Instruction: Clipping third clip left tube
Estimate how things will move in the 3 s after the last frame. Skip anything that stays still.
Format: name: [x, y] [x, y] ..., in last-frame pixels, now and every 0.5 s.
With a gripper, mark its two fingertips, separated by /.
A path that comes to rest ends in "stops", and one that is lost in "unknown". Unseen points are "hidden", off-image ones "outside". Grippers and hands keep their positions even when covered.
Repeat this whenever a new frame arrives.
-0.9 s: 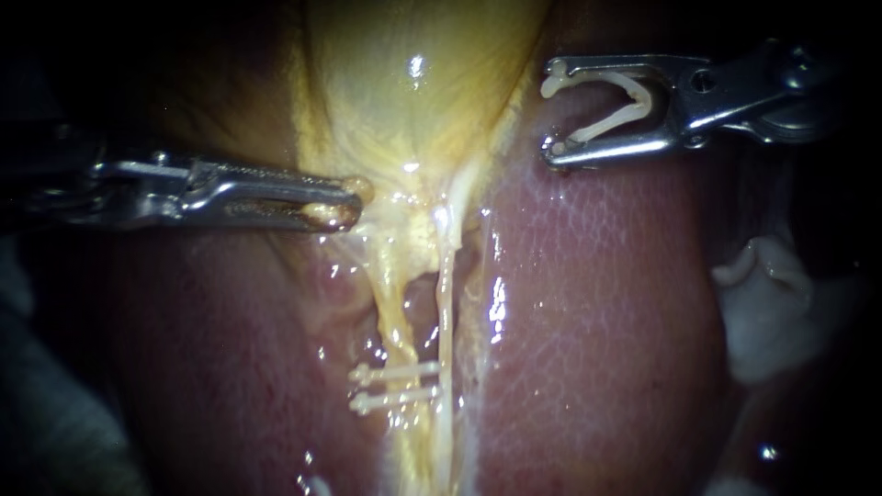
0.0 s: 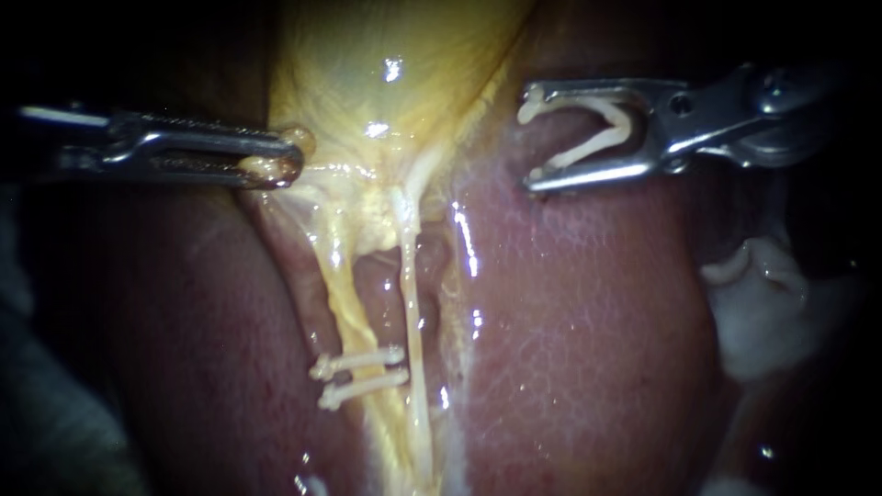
white surgical clip: [575, 132] [483, 242] [425, 301] [418, 295] [379, 303] [349, 312] [336, 307]
right gripper: [522, 92]/[526, 186] [434, 207]/[433, 291] [381, 274]/[379, 345] [376, 272]/[376, 332] [339, 281]/[333, 337] [305, 291]/[303, 348] [289, 288]/[288, 343]

